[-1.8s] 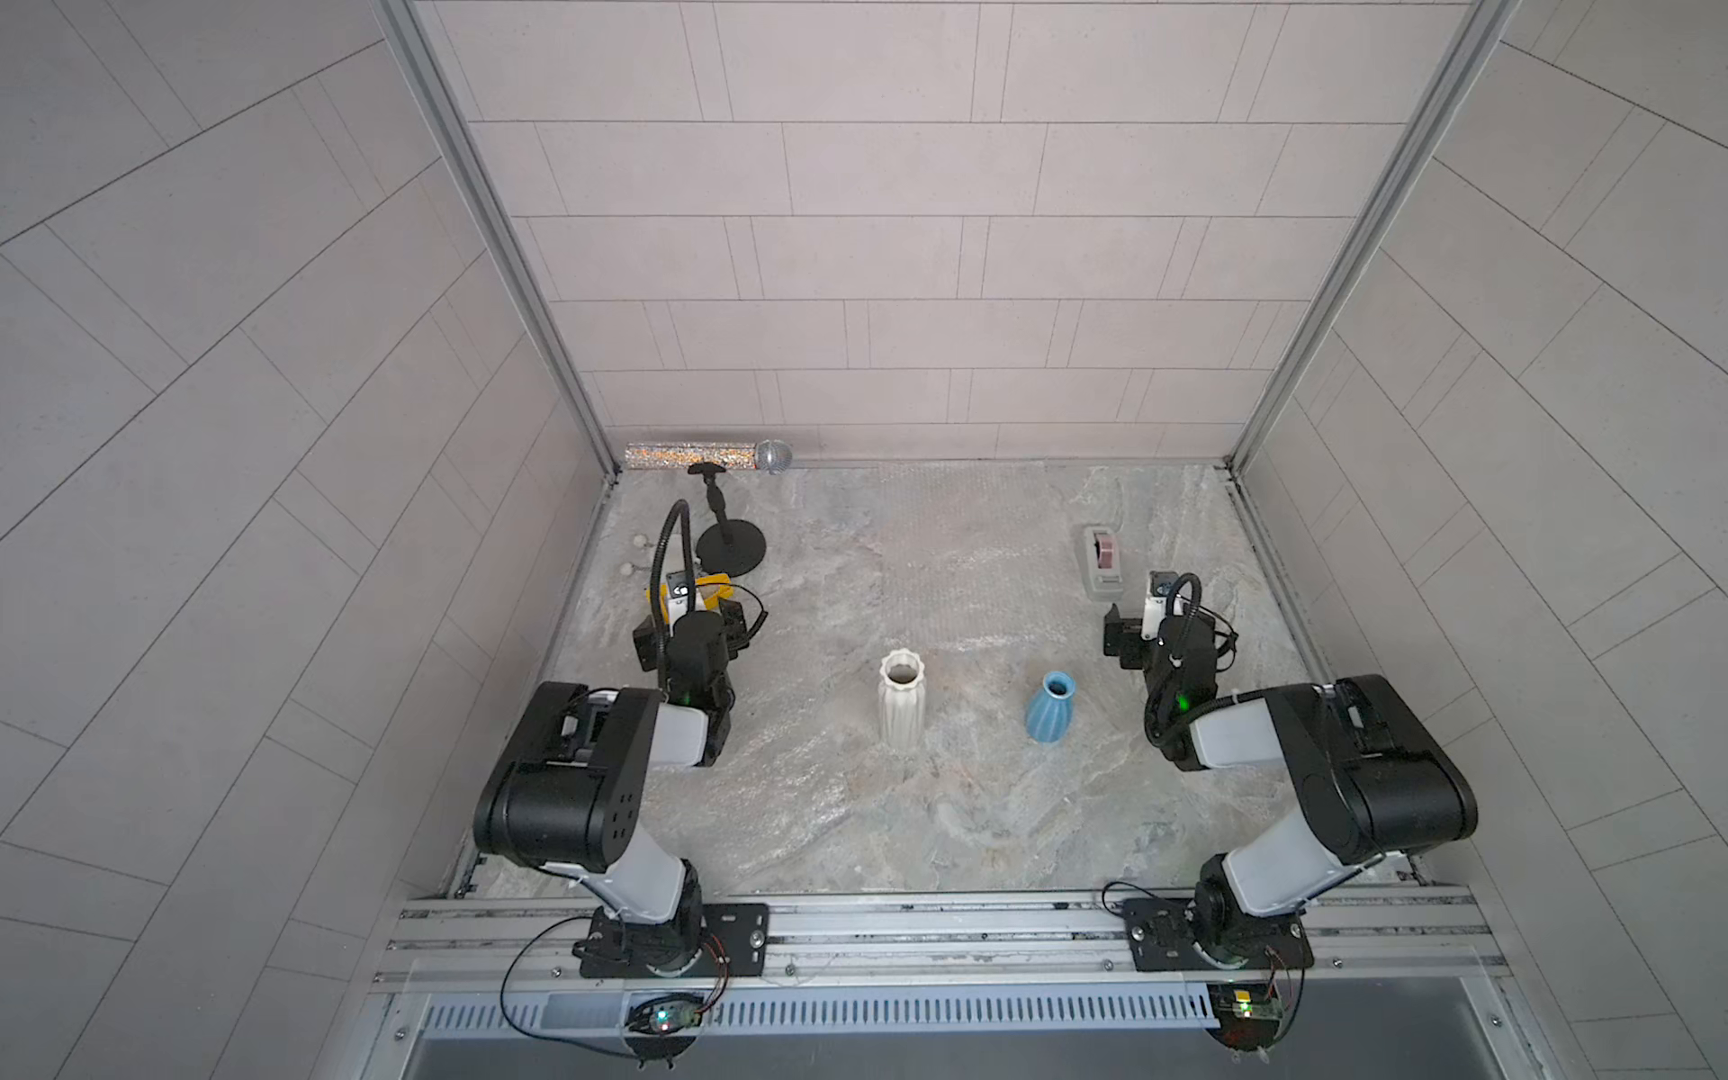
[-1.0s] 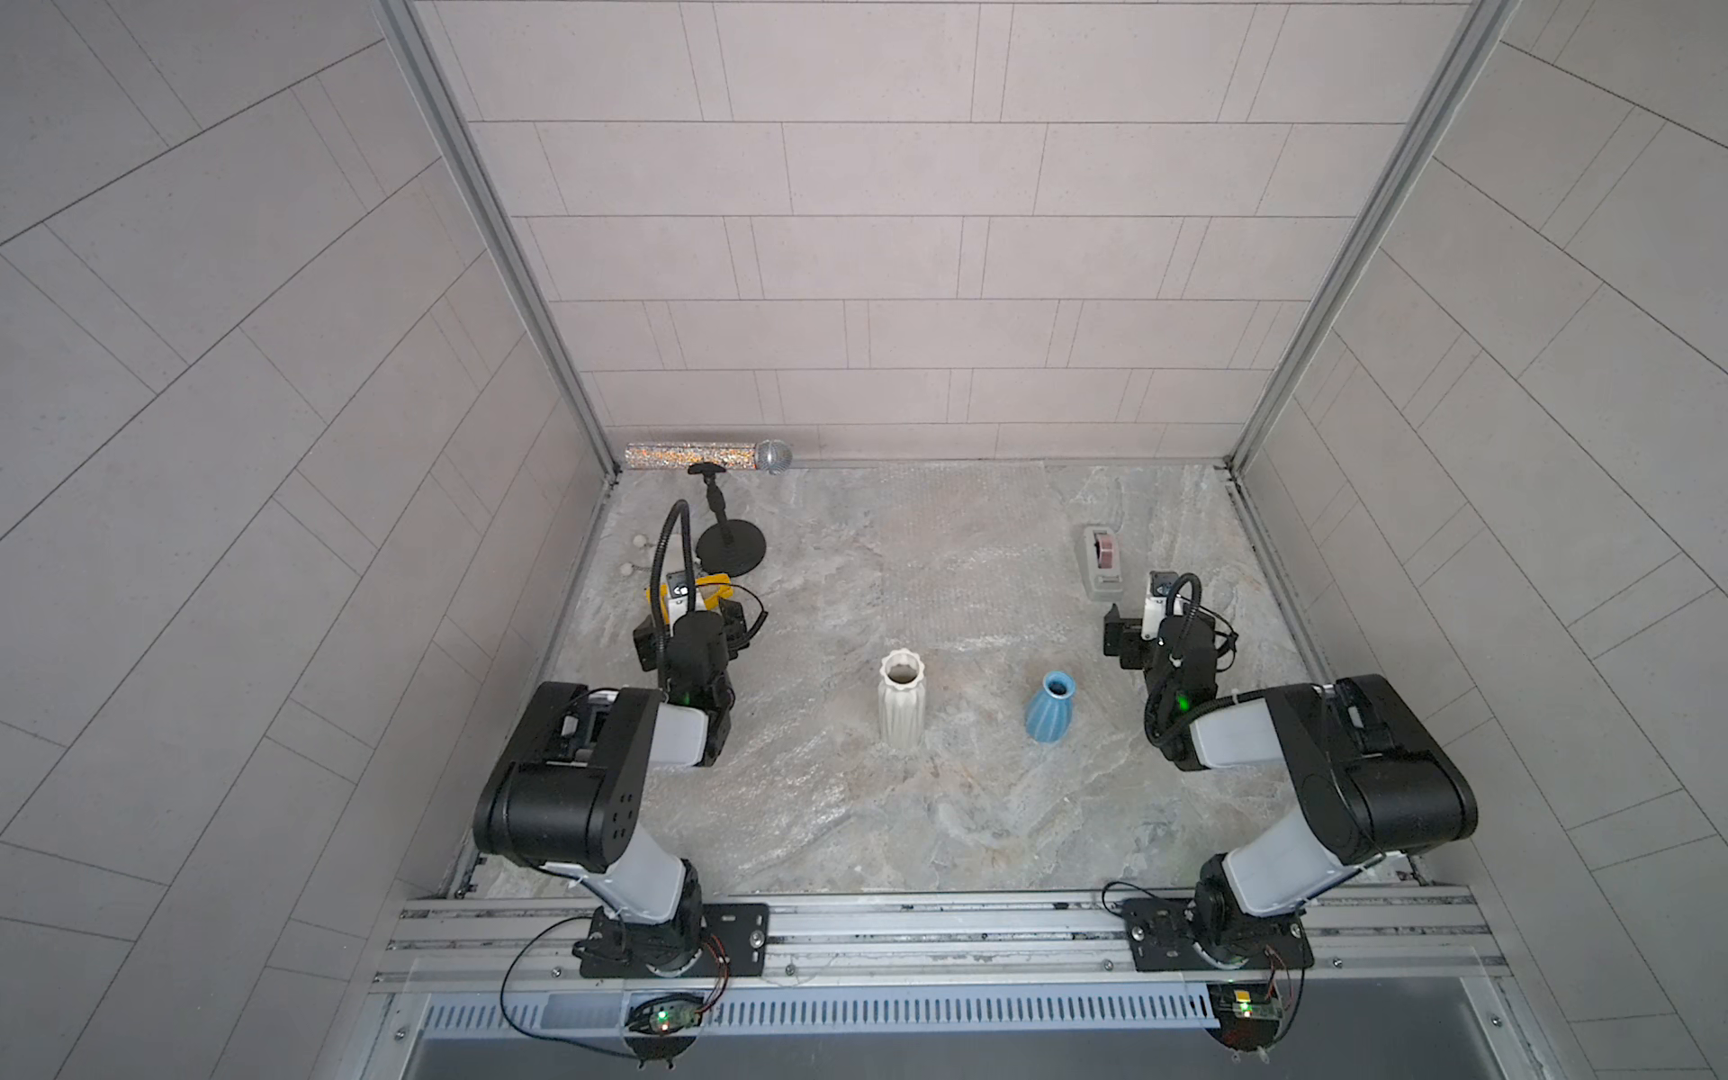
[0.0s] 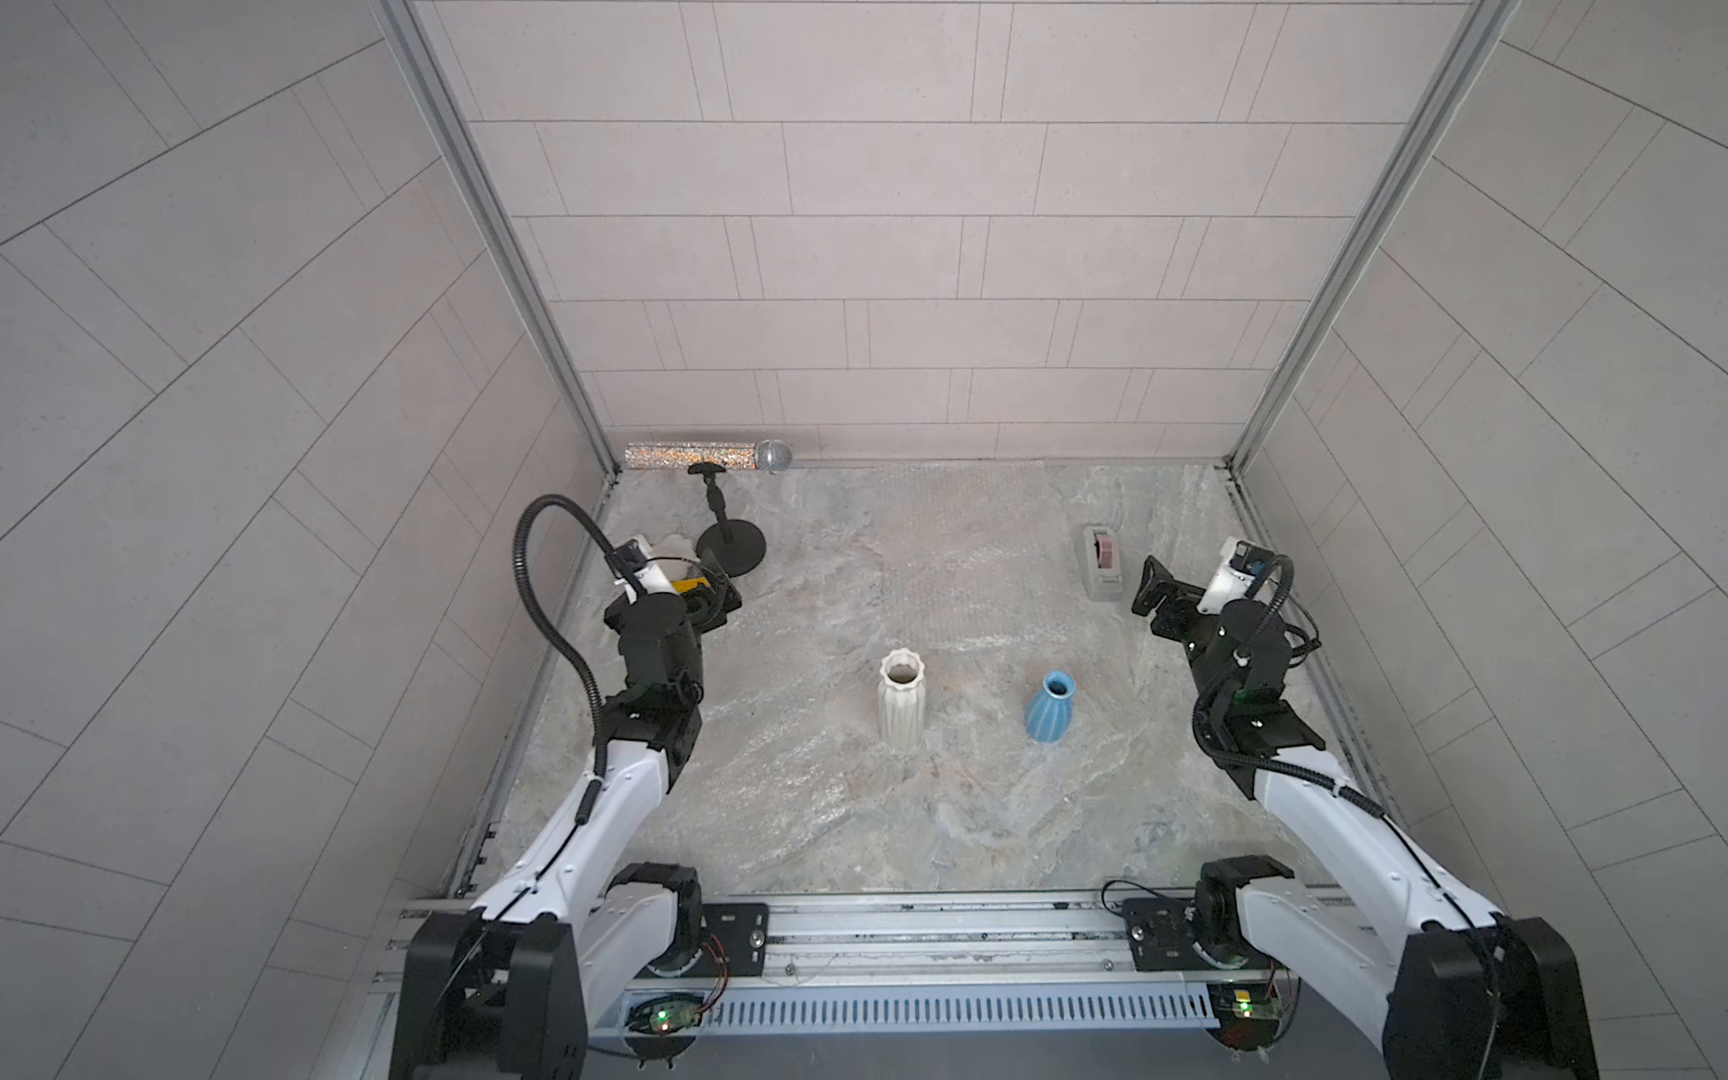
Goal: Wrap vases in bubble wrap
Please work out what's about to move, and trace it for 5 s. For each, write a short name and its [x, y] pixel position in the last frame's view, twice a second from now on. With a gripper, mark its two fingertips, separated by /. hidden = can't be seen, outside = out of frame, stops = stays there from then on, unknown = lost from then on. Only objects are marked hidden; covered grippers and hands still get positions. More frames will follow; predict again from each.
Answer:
blue ribbed vase: [1050, 707] [1050, 707] [1050, 707] [1050, 707] [1050, 707] [1053, 698] [1055, 674] [1049, 626] [1028, 609] [1024, 596] [1016, 596]
left gripper: [680, 583]/[724, 570] [734, 567]/[756, 597] [805, 591]/[815, 637] [834, 590]/[840, 637] [863, 589]/[865, 637] [879, 583]/[878, 631] [888, 568]/[886, 616] [890, 541]/[894, 581] [895, 567]/[904, 597] [927, 593]/[937, 622] [925, 593]/[936, 625]
right gripper: [1137, 599]/[1153, 562] [1120, 651]/[1126, 607] [1107, 724]/[1099, 672] [1074, 728]/[1075, 685] [1042, 733]/[1052, 697] [1034, 724]/[1044, 692] [1042, 698]/[1046, 666] [1036, 649]/[1039, 616] [1014, 629]/[1018, 596] [1011, 615]/[1014, 583] [1005, 611]/[1006, 580]

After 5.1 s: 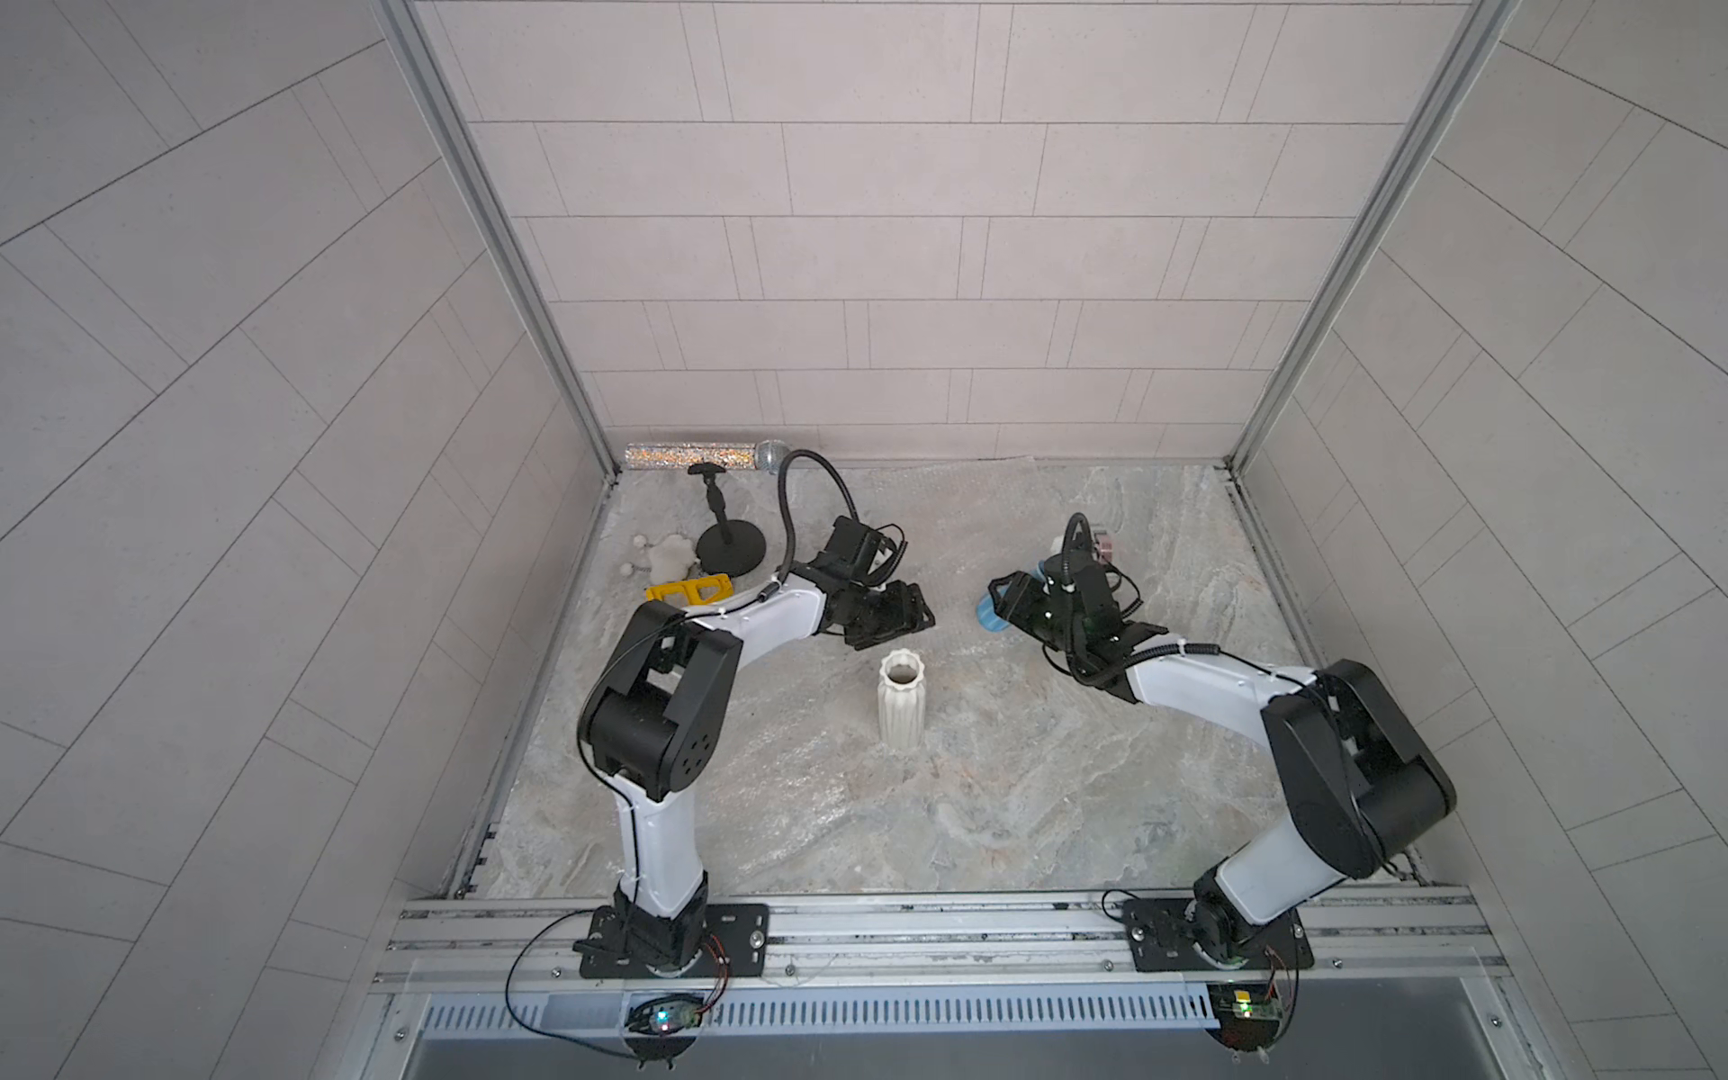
blue ribbed vase: [1012, 597] [983, 594] [988, 605] [996, 603] [1003, 575] stops
left gripper: [921, 591]/[932, 624] [896, 564]/[902, 597] [894, 559]/[899, 594] [896, 561]/[899, 596] [901, 543]/[903, 578] [938, 524]/[937, 559] [993, 530]/[986, 563] [1004, 543]/[994, 573] [1000, 556]/[989, 586] [975, 542]/[967, 573] [957, 549]/[952, 583]
right gripper: [1002, 610]/[1002, 580] [977, 607]/[972, 575] [983, 616]/[980, 583] [997, 626]/[990, 583] [1010, 633]/[1002, 579] [1025, 604]/[1026, 567] [1033, 616]/[1038, 582] [1036, 640]/[1048, 610] [1028, 645]/[1042, 618] stops

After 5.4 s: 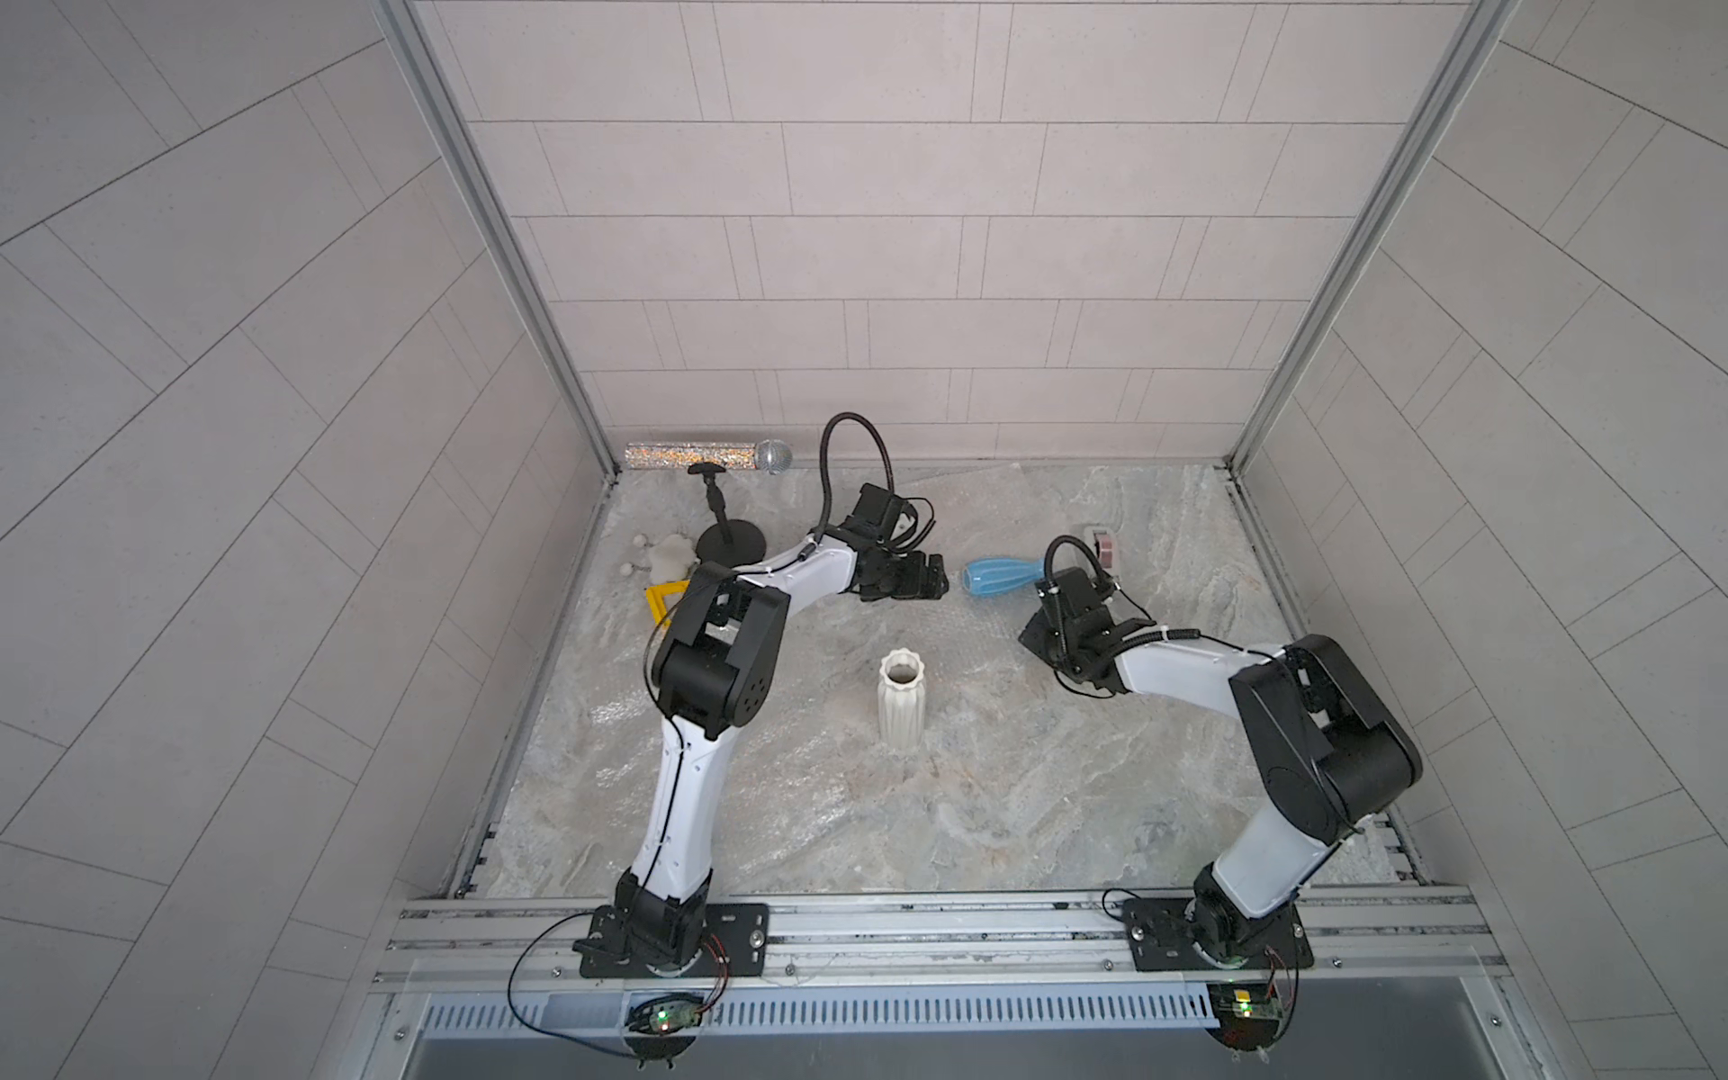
blue ribbed vase: [1004, 575] [1021, 602] [1048, 634] [1057, 645] [1065, 656] [1071, 659] [1074, 659] [1083, 680] [1099, 696] [1104, 713] [1103, 725]
clear bubble wrap sheet: [1010, 686] [1010, 686] [1021, 688] [1027, 692] [1031, 694] [1031, 694] [1031, 694] [1038, 700] [1045, 708] stops
left gripper: [945, 562]/[942, 597] [923, 543]/[923, 580] [950, 532]/[945, 575] [1028, 604]/[1016, 637] [1092, 663]/[1073, 687] [1098, 677]/[1081, 701] [1093, 684]/[1076, 708] [1092, 713]/[1072, 738] [1105, 737]/[1083, 762] [1112, 750]/[1091, 777] [1117, 758]/[1096, 785]
right gripper: [1021, 643]/[1037, 616] [1053, 667]/[1067, 634] [1099, 686]/[1115, 653] [1118, 704]/[1136, 671] [1134, 720]/[1153, 687] [1134, 717]/[1151, 684] [1136, 717]/[1152, 683] [1143, 718]/[1161, 683] [1152, 721]/[1171, 686] [1157, 725]/[1175, 690] [1153, 739]/[1171, 704]

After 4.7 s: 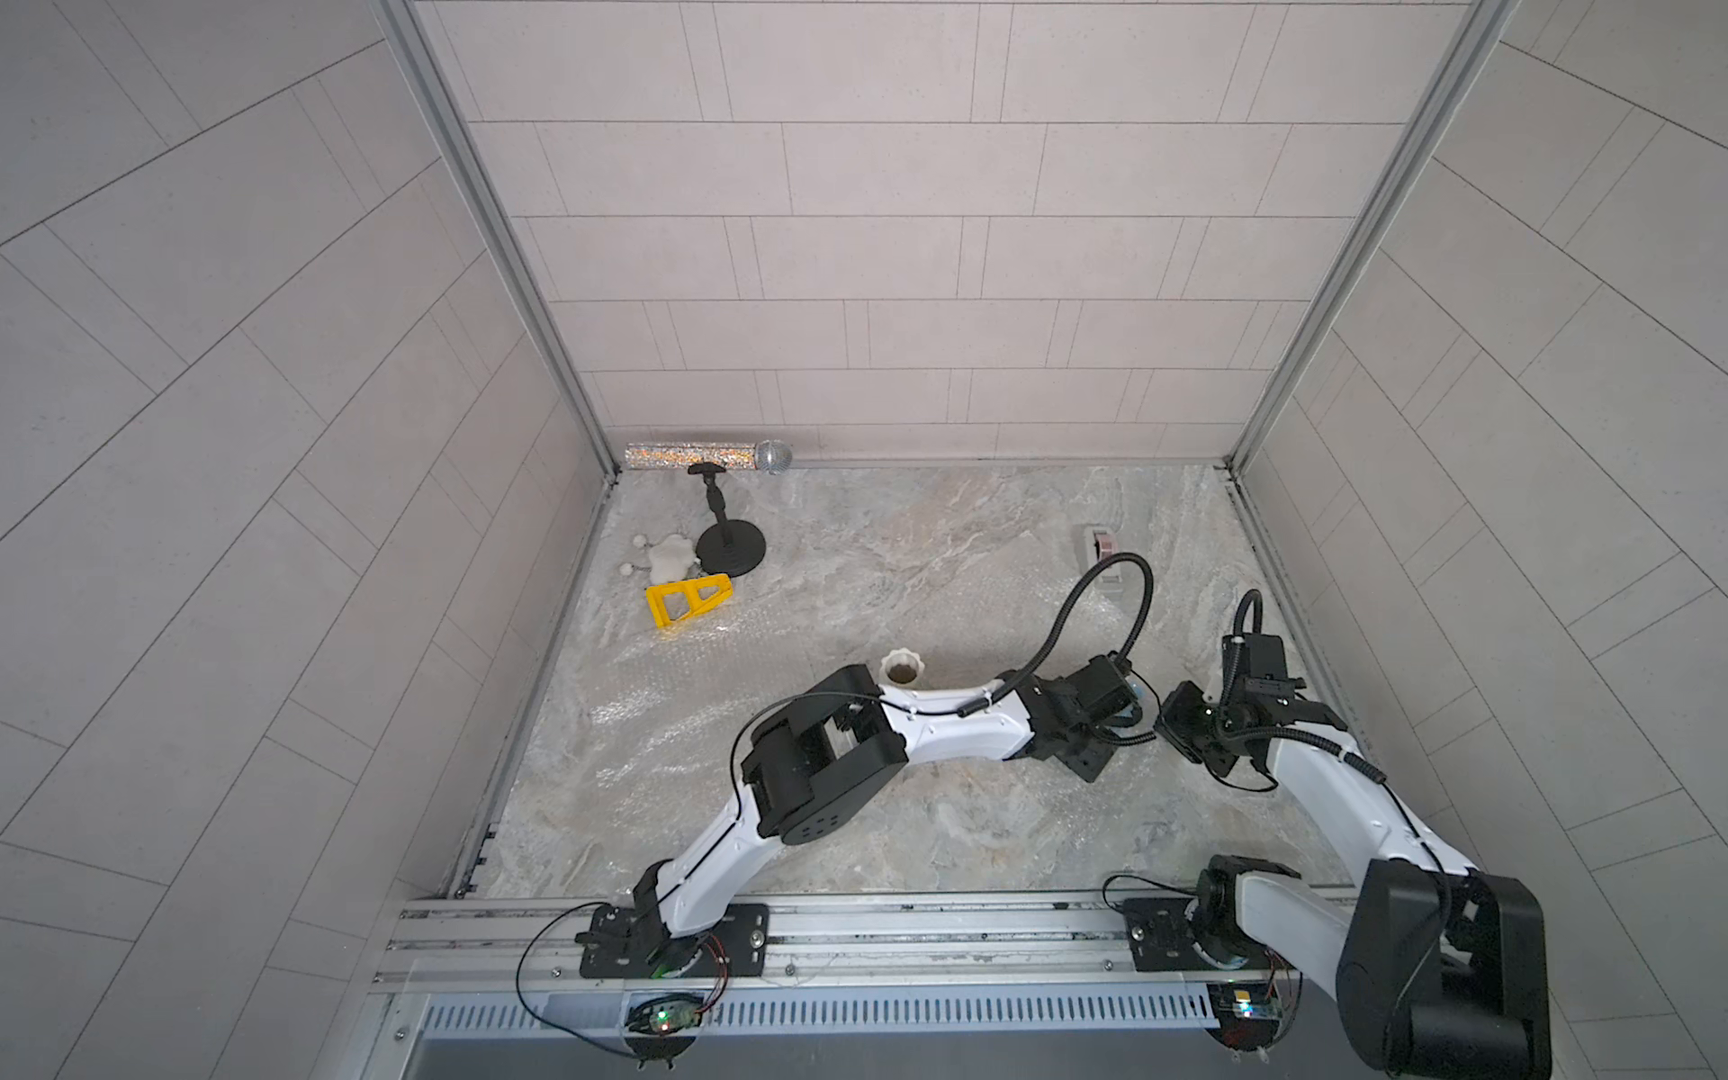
blue ribbed vase: [1102, 724] [1104, 726] [1112, 724] [1096, 720] [1091, 713] [1085, 707] [1064, 691] stops
left gripper: [1112, 756]/[1091, 783] [1120, 759]/[1099, 786] [1137, 748]/[1118, 775] [1124, 724]/[1105, 751] [1110, 705]/[1091, 732] [1096, 699]/[1080, 726] [1083, 656]/[1069, 686] [1069, 667]/[1056, 695] [1055, 675]/[1043, 700] [1042, 680]/[1031, 702] [1040, 686]/[1029, 710]
right gripper: [1158, 726]/[1175, 691] [1150, 748]/[1169, 713] [1148, 751]/[1166, 713] [1146, 729]/[1162, 692] [1134, 691]/[1153, 659] [1104, 678]/[1118, 643] [1085, 661]/[1099, 629] [1081, 657]/[1094, 625] [1086, 658]/[1102, 628] [1072, 672]/[1093, 643] [1058, 678]/[1075, 645]

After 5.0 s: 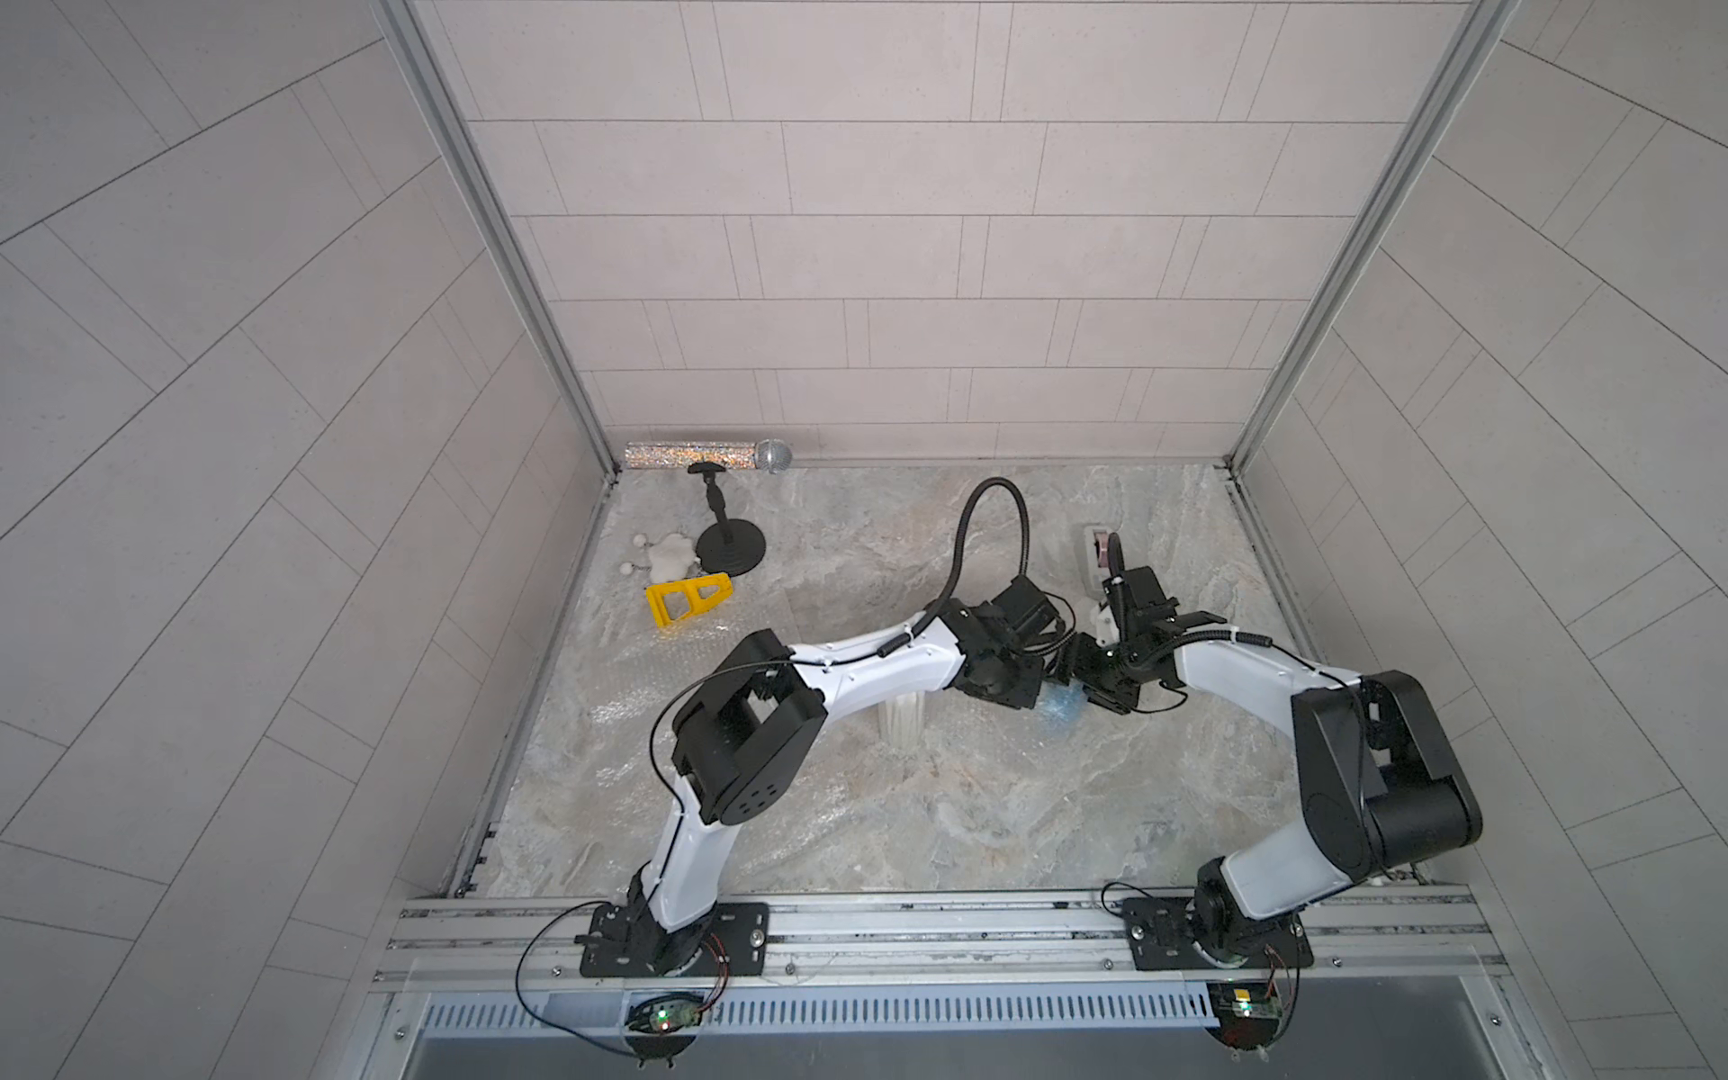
blue ribbed vase: [1064, 697] [1099, 710] [1110, 705] [1111, 706] [1112, 707] [1111, 712] [1104, 708] [1102, 702] stops
left gripper: [1040, 686]/[1029, 710] [1053, 675]/[1045, 699] [1093, 726]/[1083, 753] [1090, 733]/[1080, 760] [1087, 740]/[1078, 767] [1088, 749]/[1080, 773] [1081, 737]/[1073, 763] [1058, 697]/[1050, 721] [1077, 680]/[1069, 707] [1064, 691]/[1056, 718] [1062, 695]/[1056, 720]
right gripper: [1058, 678]/[1075, 645] [1077, 688]/[1085, 653] [1099, 691]/[1102, 656] [1105, 695]/[1111, 658] [1110, 698]/[1120, 661] [1107, 705]/[1117, 667] [1095, 705]/[1102, 667] stops

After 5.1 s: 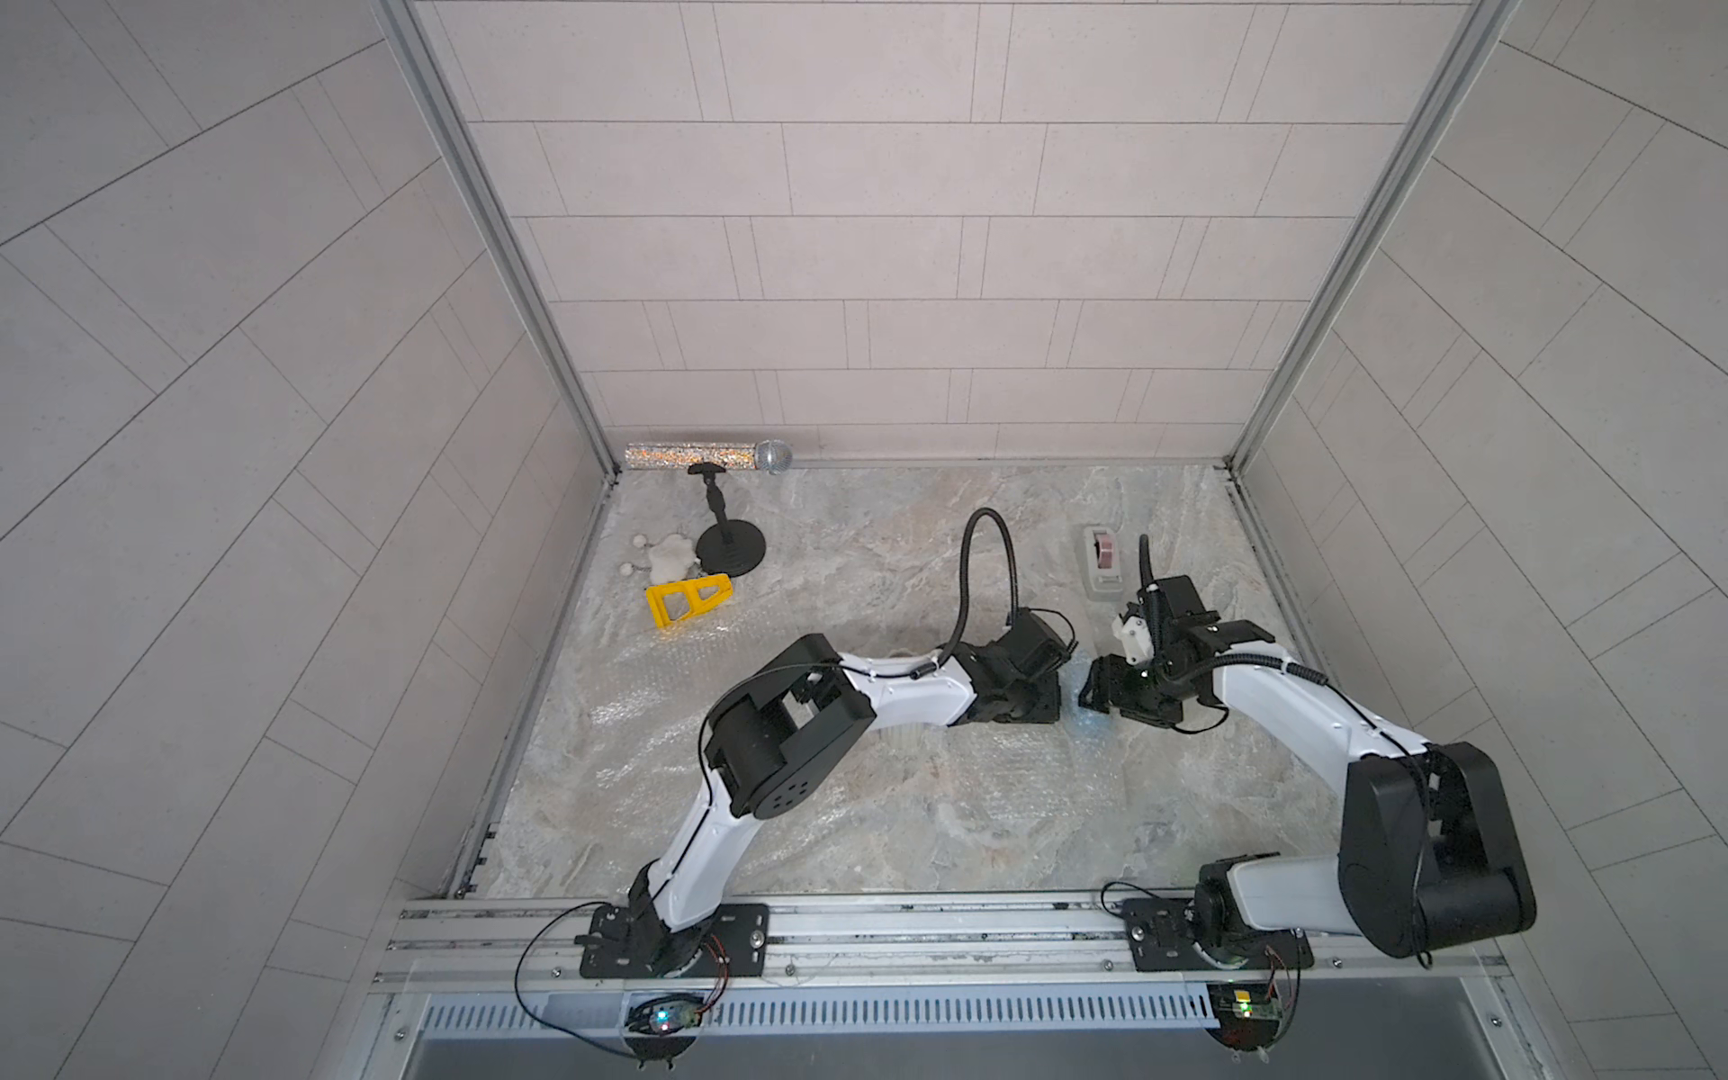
blue ribbed vase: [1088, 702] [1087, 703] [1086, 705] [1088, 704] [1088, 702] [1084, 703] [1074, 706] [1072, 706] [1067, 704] [1058, 702] [1050, 702]

